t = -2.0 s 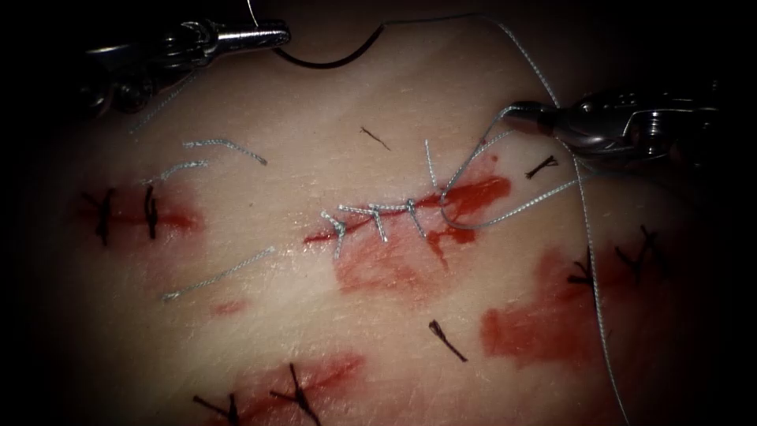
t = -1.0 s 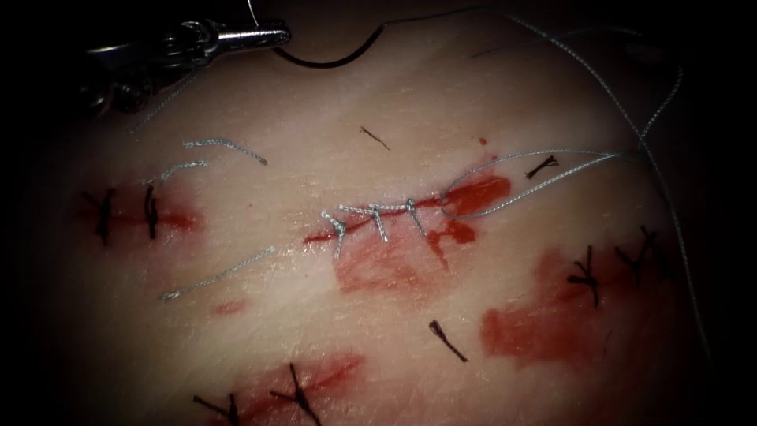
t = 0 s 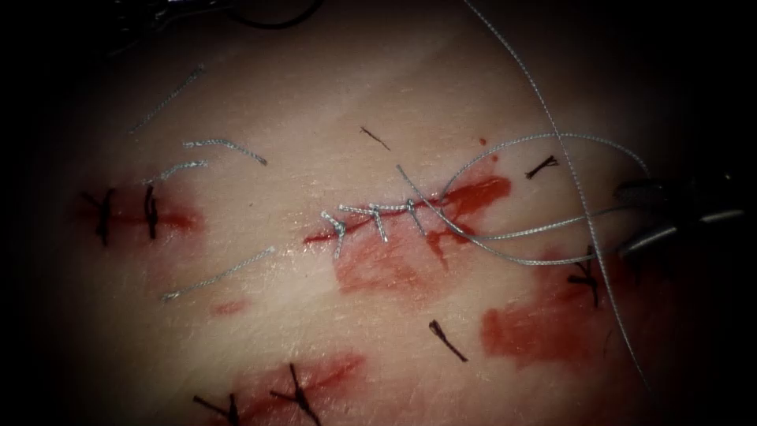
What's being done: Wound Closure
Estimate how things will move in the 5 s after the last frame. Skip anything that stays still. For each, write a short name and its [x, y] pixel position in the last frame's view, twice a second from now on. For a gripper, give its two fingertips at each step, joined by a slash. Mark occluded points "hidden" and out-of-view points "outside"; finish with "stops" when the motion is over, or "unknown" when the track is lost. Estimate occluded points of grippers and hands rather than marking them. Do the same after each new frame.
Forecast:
curved suture needle: [261, 25] [278, 34] [280, 35] [283, 38] [285, 41] [286, 42] [287, 43] [288, 44] stops
light blue suture thread: [563, 198] [532, 204] [544, 202] [549, 201] [551, 203] [563, 199] [555, 191] [543, 182] stops
left gripper: [238, 0]/[241, 2] [251, 0]/[253, 12] [253, 1]/[256, 13] [258, 4]/[260, 15] [260, 7]/[262, 17] [261, 8]/[264, 19] [263, 9]/[265, 19] [264, 9]/[267, 20] stops
right gripper: [615, 192]/[620, 252] [531, 206]/[531, 238] [569, 141]/[567, 194] [550, 116]/[543, 172] [569, 94]/[568, 111] [648, 64]/[649, 73] [701, 54]/[703, 63] outside [568, 153]/[566, 182] [547, 197]/[545, 216] [575, 234]/[575, 245]

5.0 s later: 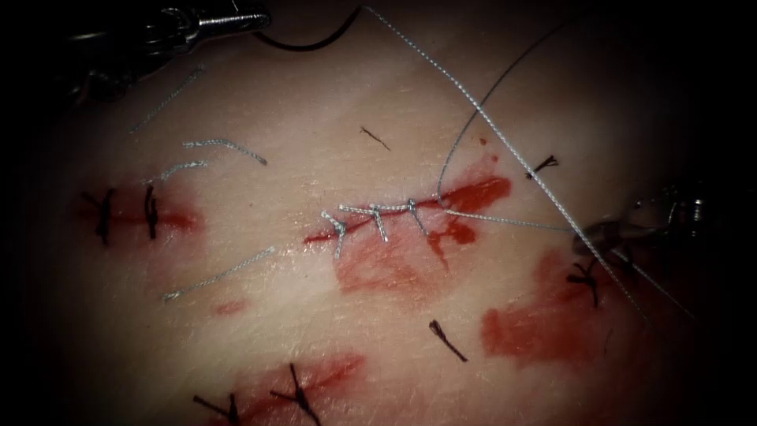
curved suture needle: [292, 46] [292, 46] [292, 46] [292, 46] [291, 46] [291, 45] [294, 46] [303, 49] [311, 52] [319, 56] [321, 59]
light blue suture thread: [542, 178] [544, 149] [538, 157] [556, 160] [559, 157] [554, 166] [552, 171] [554, 170] [556, 169] [557, 168] [522, 183]
left gripper: [269, 13]/[271, 24] [270, 13]/[272, 25] [270, 13]/[272, 25] [269, 13]/[271, 25] [267, 13]/[270, 24] [268, 12]/[270, 24] [270, 12]/[272, 24] [273, 11]/[276, 23] [277, 10]/[279, 23] [283, 12]/[285, 26] [285, 14]/[287, 28]
right gripper: [575, 234]/[575, 245] [561, 187]/[554, 235] [506, 195]/[498, 245] [574, 202]/[572, 213] [694, 179]/[694, 189] [663, 148]/[657, 180] [632, 133]/[623, 181] [600, 143]/[597, 196] [568, 153]/[571, 210] [510, 173]/[511, 230] [458, 221]/[433, 267]

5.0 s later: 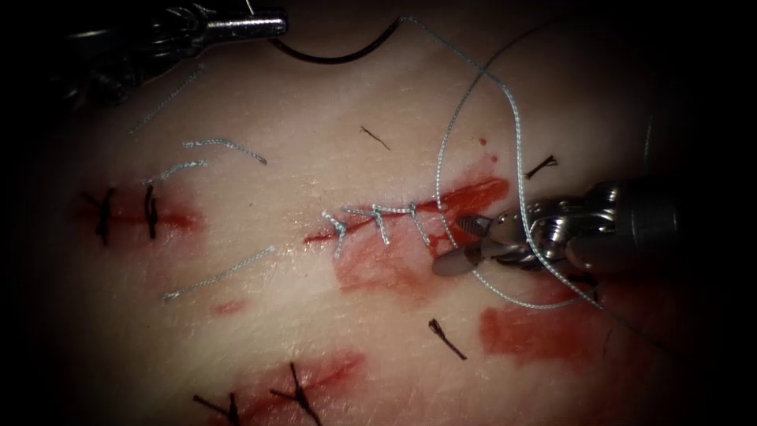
curved suture needle: [321, 59] [321, 59] [320, 57] [317, 57] [316, 57] [328, 72] stops
light blue suture thread: [522, 183] [561, 166] [585, 166] [593, 166] [602, 175] [600, 181] [594, 211] [568, 195] stops
right gripper: [458, 221]/[433, 267] [474, 215]/[472, 226] [621, 190]/[621, 199] [706, 169]/[706, 180] [714, 147]/[712, 177] [603, 131]/[590, 174] [643, 225]/[640, 271] outside [671, 58]/[661, 80] [563, 142]/[550, 169] [462, 222]/[448, 253]

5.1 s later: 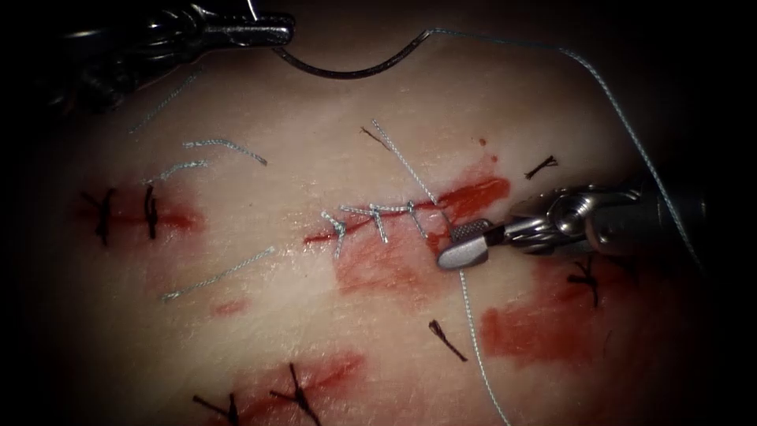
curved suture needle: [328, 73] [329, 76] [328, 76] [341, 87] [394, 138] [409, 117] [396, 118] [400, 131] [404, 132] [409, 130] [473, 132]
light blue suture thread: [568, 195] [576, 195] [626, 195] [627, 194] [629, 213] [634, 203] [620, 192] [616, 194] [617, 193] [619, 192] [625, 181]
left gripper: [293, 20]/[293, 38] [295, 21]/[295, 39] [295, 21]/[295, 39] [314, 54]/[315, 72] [365, 148]/[365, 168] [387, 141]/[389, 161] [378, 140]/[387, 158] [383, 147]/[396, 165] [389, 144]/[405, 168] [394, 138]/[415, 173] [359, 87]/[367, 102]
right gripper: [453, 230]/[439, 262] [473, 235]/[471, 246] [609, 234]/[607, 245] [648, 174]/[644, 204] [665, 84]/[661, 93] [587, 83]/[593, 65] [467, 101]/[465, 98] [418, 94]/[412, 98] [420, 87]/[414, 90] [419, 81]/[415, 85] [477, 79]/[474, 87]

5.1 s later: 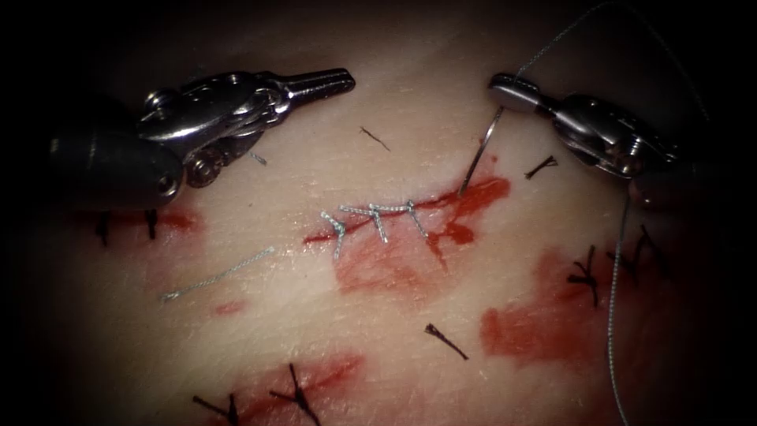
curved suture needle: [488, 133] [487, 120] [458, 119] [444, 117] [447, 113] [452, 114] [441, 121] [434, 124] [434, 126] [431, 131] [429, 135]
light blue suture thread: [627, 179] [633, 188] [618, 205] [602, 208] stops
left gripper: [350, 75]/[355, 84] [348, 111]/[352, 121] [358, 126]/[361, 136] [358, 129]/[362, 140] [358, 133]/[361, 143] [374, 147]/[378, 155] [425, 170]/[428, 178] stops
right gripper: [492, 79]/[488, 88] [506, 52]/[500, 65] [490, 75]/[483, 92] [468, 90]/[462, 106] [464, 88]/[459, 105] [473, 88]/[468, 106] [461, 93]/[456, 112] [455, 97]/[449, 116] [453, 103]/[447, 121] [448, 107]/[442, 125] [444, 113]/[438, 131]

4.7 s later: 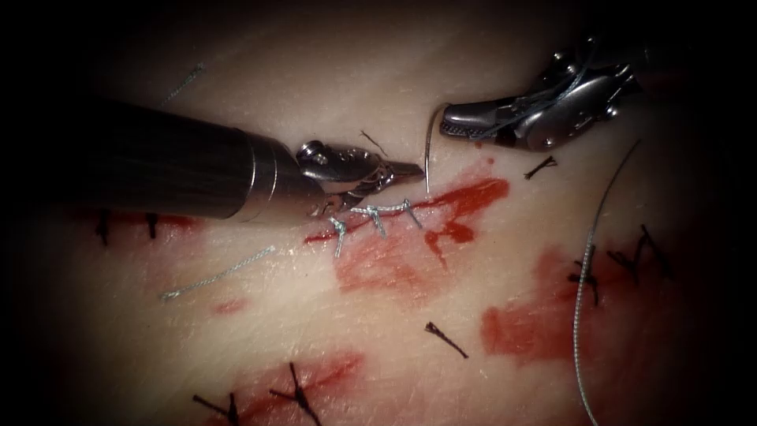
curved suture needle: [429, 133] [428, 137] [426, 150] [431, 155] [430, 146] [429, 145] [430, 149] [432, 149] [433, 158] [436, 169] [443, 185]
left gripper: [420, 167]/[423, 175] [420, 168]/[423, 176] [420, 169]/[423, 177] [421, 169]/[424, 178] [412, 138]/[417, 146] [427, 160]/[431, 169] [467, 226]/[471, 235] [449, 226]/[452, 235] [448, 235]/[451, 244] [448, 235]/[451, 244] [439, 235]/[444, 252]
right gripper: [446, 109]/[440, 127] [442, 116]/[437, 134] [437, 140]/[433, 156] [439, 123]/[435, 140] [436, 105]/[433, 122] [433, 104]/[431, 121] [434, 109]/[432, 128] [438, 106]/[435, 124] [440, 101]/[437, 119] [433, 108]/[433, 125] [435, 120]/[438, 136]

